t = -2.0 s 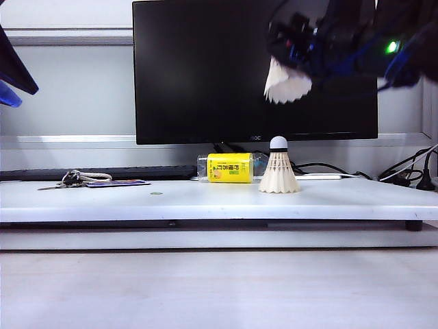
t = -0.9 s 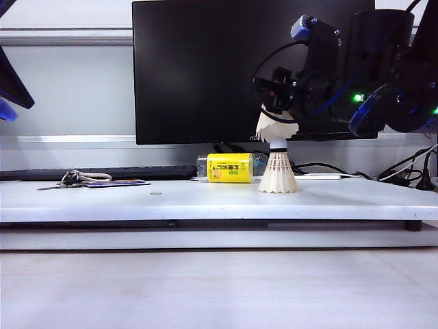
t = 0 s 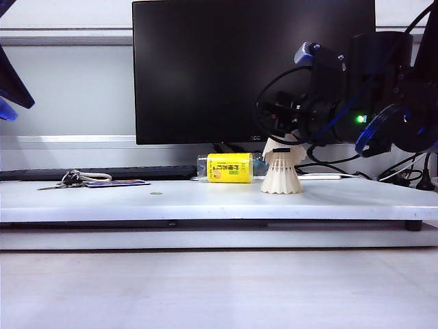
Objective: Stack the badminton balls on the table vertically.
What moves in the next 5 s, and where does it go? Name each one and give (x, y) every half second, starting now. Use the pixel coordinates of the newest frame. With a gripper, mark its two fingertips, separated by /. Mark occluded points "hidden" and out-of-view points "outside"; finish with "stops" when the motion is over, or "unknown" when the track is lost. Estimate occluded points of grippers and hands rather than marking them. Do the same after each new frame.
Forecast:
robot's left gripper: (24, 121)/(40, 107) (24, 121)/(40, 107) (24, 121)/(40, 107) (25, 120)/(40, 107) (25, 120)/(40, 107) (27, 118)/(42, 105) (30, 116)/(44, 102) (33, 113)/(47, 99) stops
robot's right gripper: (264, 117)/(282, 122) (262, 111)/(279, 116) (264, 111)/(276, 115) (263, 113)/(278, 118) (254, 115)/(285, 125) (242, 109)/(279, 119) (246, 98)/(280, 109) (246, 114)/(275, 123) (250, 121)/(271, 127) (252, 122)/(269, 126) (253, 120)/(267, 124)

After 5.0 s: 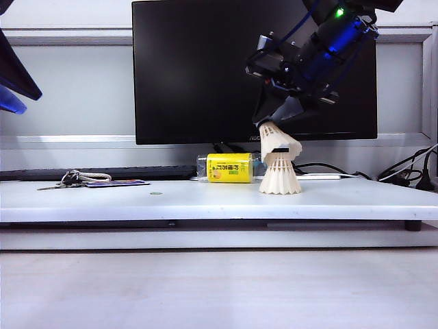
white feather shuttlecock: (278, 141) (277, 141) (276, 141) (276, 141) (276, 141) (276, 141) (260, 146) (251, 167) (249, 172) stops
robot's right gripper: (253, 120)/(267, 124) (253, 120)/(267, 124) (249, 121)/(269, 127) (249, 123)/(269, 129) (246, 120)/(269, 126) (242, 122)/(264, 129) (243, 127)/(259, 132) (239, 123)/(255, 129) (224, 93)/(246, 104) (218, 147)/(237, 153) (224, 178)/(241, 175)

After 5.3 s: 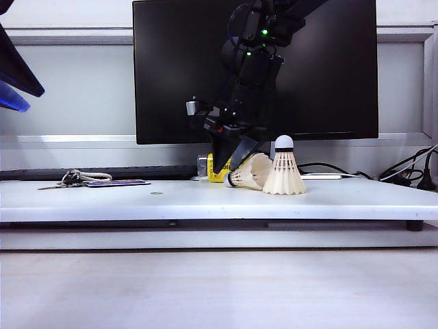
white feather shuttlecock: (249, 172) (249, 172) (249, 172) (249, 172) (247, 171) (239, 158) (232, 133) (238, 100) hidden hidden hidden
robot's left gripper: (36, 111)/(49, 95) (36, 111)/(49, 95) (36, 111)/(49, 95) (36, 111)/(49, 96) (35, 111)/(49, 96) (36, 111)/(49, 95) (36, 110)/(49, 95) (37, 109)/(50, 93) (38, 109)/(51, 93) (44, 102)/(56, 84) (51, 93)/(62, 74)
robot's right gripper: (215, 173)/(231, 171) (222, 172)/(238, 171) (222, 171)/(238, 172) (223, 180)/(239, 182) (226, 184)/(237, 185) (208, 171)/(220, 175) (206, 134)/(217, 142) (211, 97)/(222, 106) (231, 43)/(241, 53) outside outside

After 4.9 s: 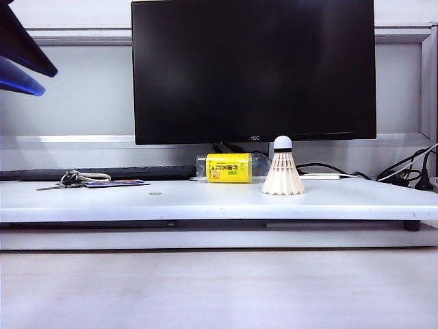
white feather shuttlecock: hidden hidden hidden (341, 20) (305, 79) (294, 110) (290, 123) (285, 132) (281, 142) (284, 138) (290, 134)
robot's left gripper: (50, 94)/(61, 75) (62, 90)/(72, 69) (59, 95)/(69, 75) (54, 101)/(66, 83) (47, 109)/(60, 94) (47, 120)/(60, 106) stops
robot's right gripper: outside outside outside outside (286, 36)/(299, 45) (281, 83)/(295, 90) (274, 99)/(288, 105) (268, 111)/(281, 118) (264, 118)/(278, 124) (265, 117)/(279, 122) (275, 106)/(290, 110)

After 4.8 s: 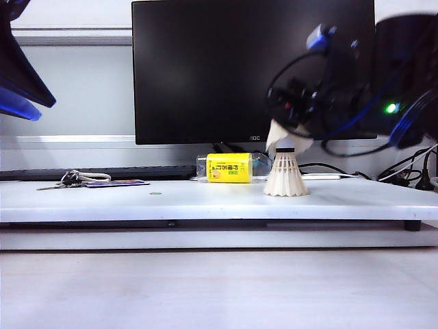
white feather shuttlecock: (288, 131) (292, 137) (295, 143) (290, 146) stops
robot's left gripper: (48, 119)/(61, 106) (49, 118)/(62, 104) (49, 118)/(61, 104) (49, 118)/(61, 104) (49, 118)/(62, 104) (53, 99)/(66, 84) outside outside outside outside outside
robot's right gripper: (270, 107)/(285, 112) (274, 112)/(289, 117) (275, 123)/(290, 127) (267, 125)/(291, 132) (263, 101)/(292, 111) outside outside outside outside outside outside

